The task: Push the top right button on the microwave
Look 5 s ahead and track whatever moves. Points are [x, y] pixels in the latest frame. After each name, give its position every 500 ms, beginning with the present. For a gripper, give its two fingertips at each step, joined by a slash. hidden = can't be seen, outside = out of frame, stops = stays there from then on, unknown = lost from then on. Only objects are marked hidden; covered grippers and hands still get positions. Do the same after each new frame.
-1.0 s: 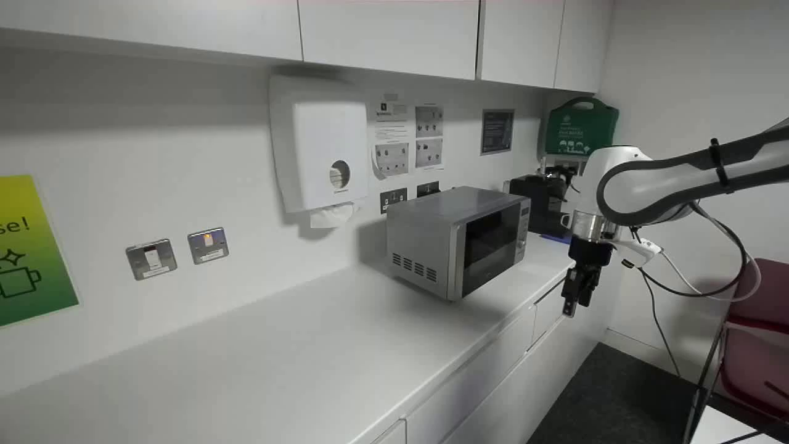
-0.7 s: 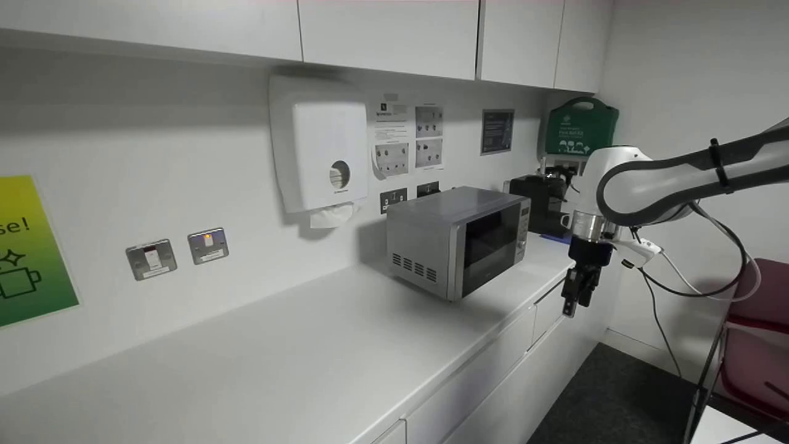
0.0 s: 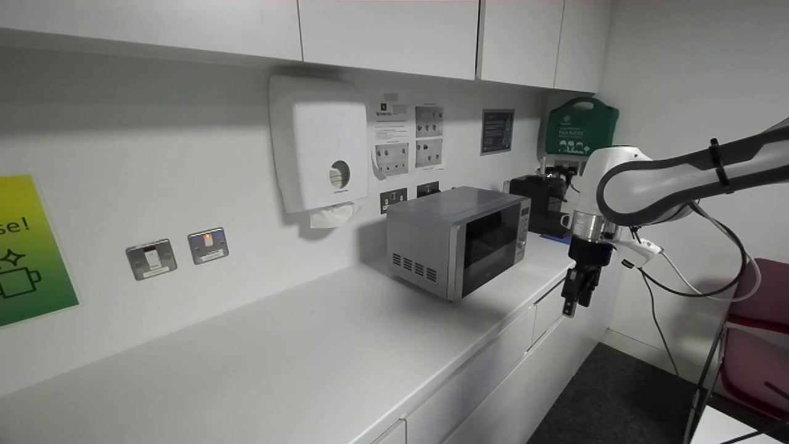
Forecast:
gripper: [581, 305]/[567, 316] [570, 293]/[552, 303] [570, 284]/[542, 284] [570, 268]/[541, 257] [582, 247]/[556, 228] [581, 244]/[557, 224] [582, 244]/[557, 225] [589, 237]/[568, 214] [571, 219]/[561, 203] [552, 218]/[551, 216] [542, 219]/[542, 219]

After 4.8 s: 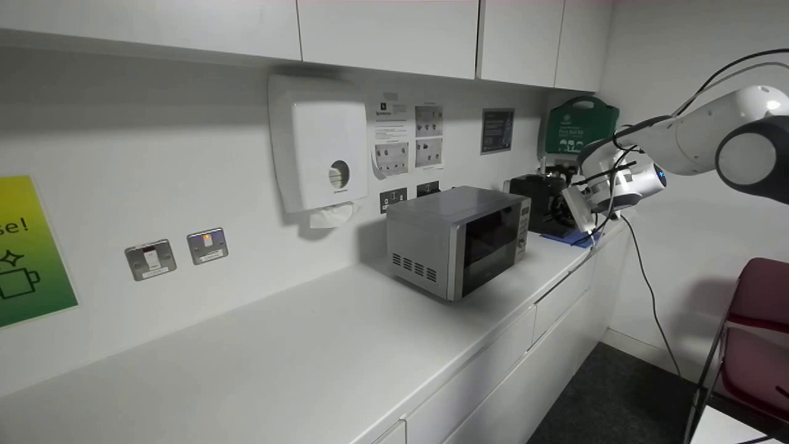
gripper: [545, 220]/[545, 220] [539, 219]/[539, 219] [539, 223]/[539, 223] [538, 222]/[538, 222] [535, 222]/[535, 222] [529, 224]/[529, 224] [526, 223]/[526, 223] [527, 222]/[527, 222] [528, 222]/[528, 222] [547, 231]/[547, 231] [593, 250]/[593, 250]

